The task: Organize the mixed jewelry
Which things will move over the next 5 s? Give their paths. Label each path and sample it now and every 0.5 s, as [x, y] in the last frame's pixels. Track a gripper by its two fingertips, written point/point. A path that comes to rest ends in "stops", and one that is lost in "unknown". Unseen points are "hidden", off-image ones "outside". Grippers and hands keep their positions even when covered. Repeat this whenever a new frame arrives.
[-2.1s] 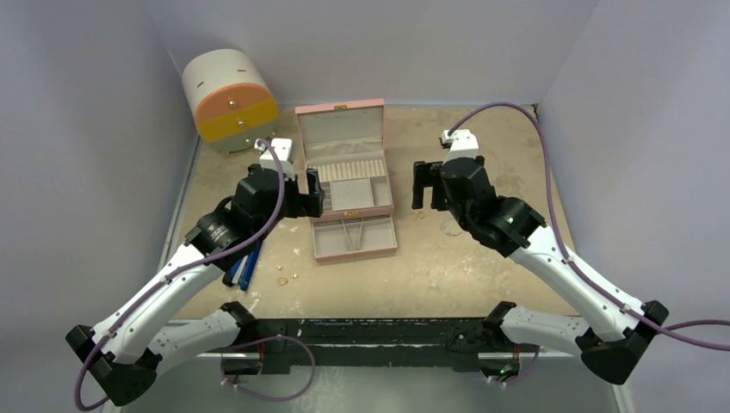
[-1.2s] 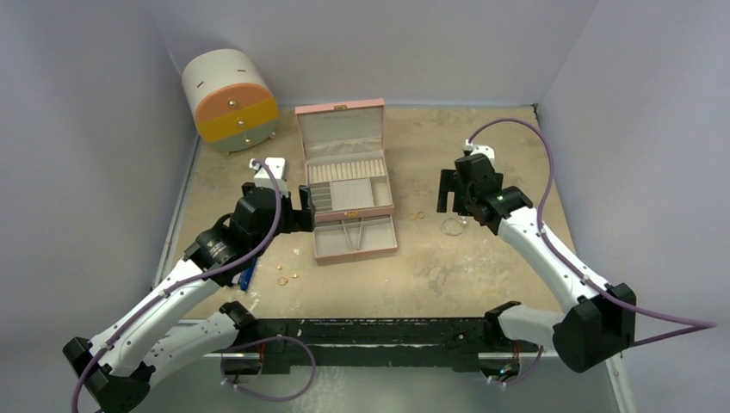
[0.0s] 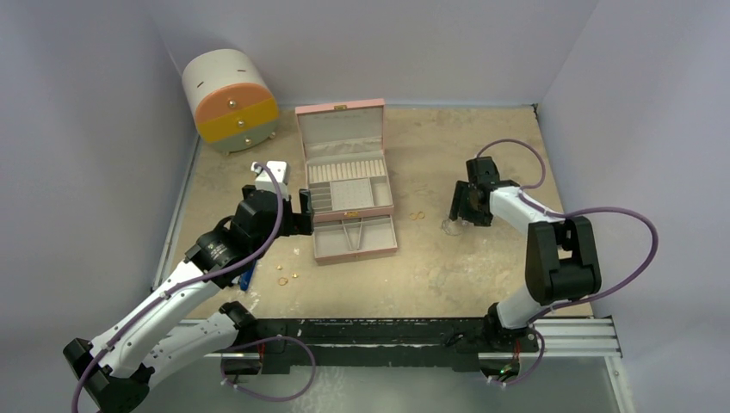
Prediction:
thin silver bracelet: [453, 226] [453, 226] [453, 226] [438, 216] [398, 221] [379, 228] [371, 232] [375, 236] [377, 239] hidden hidden
robot's right gripper: [454, 218]/[473, 223] [458, 223]/[467, 225] [462, 224]/[465, 225] [456, 213]/[459, 213] [409, 218]/[412, 217] [386, 225]/[390, 225] [380, 231]/[384, 231] [385, 234]/[388, 234] [382, 235]/[392, 236] [372, 233]/[386, 233] [361, 261]/[373, 260]

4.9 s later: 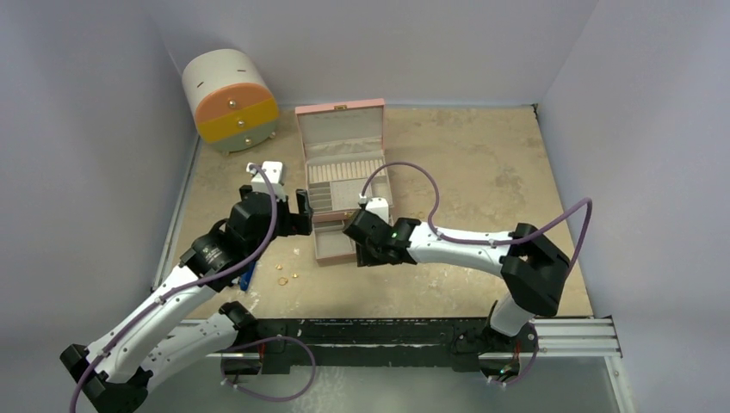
thin silver bracelet: hidden [378, 240] [378, 240] [378, 224] hidden hidden hidden hidden hidden hidden hidden
pink jewelry box drawer: [355, 238] [355, 238] [355, 238] [353, 224] [351, 212] [350, 207] stops
robot's right gripper: [362, 258]/[374, 256] [351, 265]/[362, 264] [350, 258]/[359, 257] [352, 242]/[359, 241] [350, 228]/[357, 227] [344, 222]/[351, 221] [349, 221]/[358, 220] [377, 205]/[390, 204] [421, 199]/[433, 200] [418, 209]/[428, 211] [417, 208]/[425, 211]

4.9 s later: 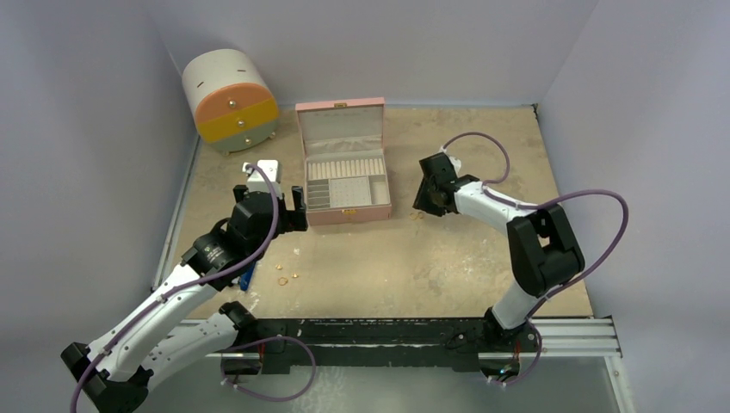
small gold ring: [420, 214] [420, 214] [419, 215] [417, 217] hidden hidden hidden hidden hidden [398, 257] hidden
robot's right gripper: [417, 207]/[426, 210] [416, 206]/[423, 210] [417, 210]/[423, 213] [423, 218]/[428, 221] [414, 250]/[420, 252] [393, 257]/[400, 258] [396, 250]/[403, 251] stops

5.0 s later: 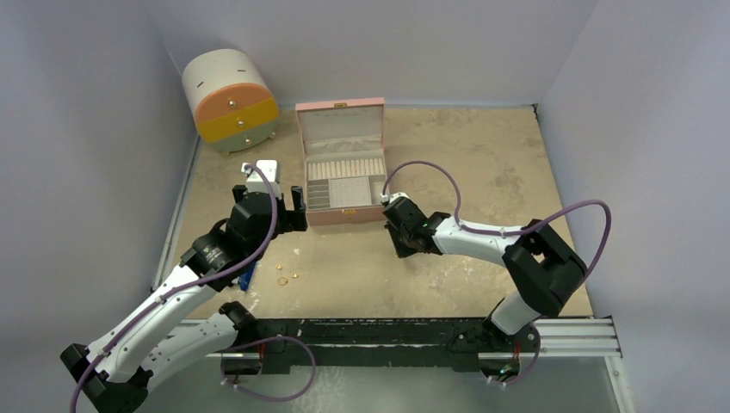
small gold ring: hidden hidden hidden hidden [378, 217] [371, 215] [369, 213] [366, 213] [364, 217] [361, 228] [364, 238]
robot's left gripper: [267, 204]/[303, 205] [268, 204]/[304, 205] [286, 210]/[318, 210] [325, 224]/[346, 222] [356, 215]/[364, 212] [362, 214]/[368, 212] [364, 213]/[367, 212] [366, 213]/[366, 213] [362, 214]/[362, 214] [358, 227]/[358, 227] [361, 236]/[361, 237]
robot's right gripper: [399, 251]/[401, 250] [396, 253]/[396, 253] [397, 253]/[397, 253] [390, 239]/[390, 239] [382, 217]/[382, 217] [374, 212]/[374, 212] [372, 211]/[372, 211] [370, 211]/[370, 211] [367, 216]/[374, 215] [376, 219]/[383, 215] [365, 239]/[368, 234]

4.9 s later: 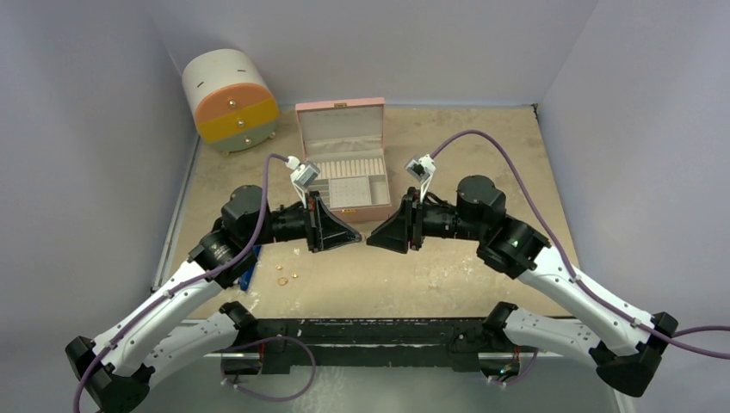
small gold ring: [364, 237] [363, 240] [363, 240] [364, 240] [362, 216] hidden hidden hidden hidden hidden hidden
robot's left gripper: [361, 235]/[361, 236] [361, 239]/[362, 240] [362, 238]/[362, 239] [361, 237]/[362, 239] [337, 216]/[347, 226] [281, 206]/[299, 210] [258, 212]/[278, 212] [250, 211]/[270, 211] stops
robot's right gripper: [367, 238]/[371, 233] [363, 240]/[365, 236] [363, 237]/[363, 237] [363, 237]/[363, 237] [366, 217]/[366, 217] [365, 180]/[365, 180] [362, 170]/[362, 170] stops

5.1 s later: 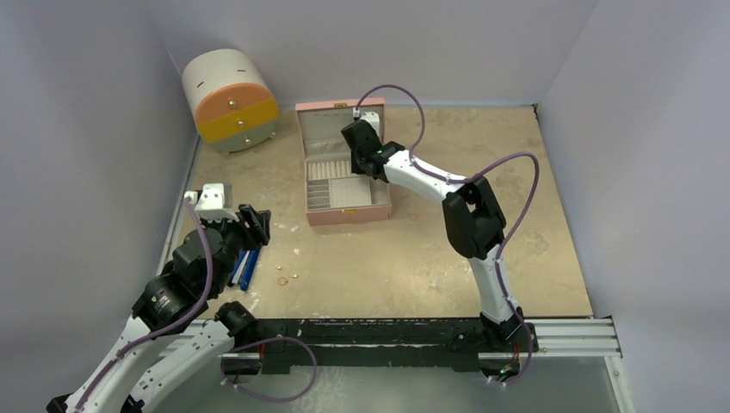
robot's right gripper: [359, 164]/[365, 164] [377, 163]/[385, 163] [407, 200]/[416, 201] [417, 214]/[423, 216] [416, 216]/[422, 218] [415, 216]/[421, 218] [415, 214]/[421, 215] stops

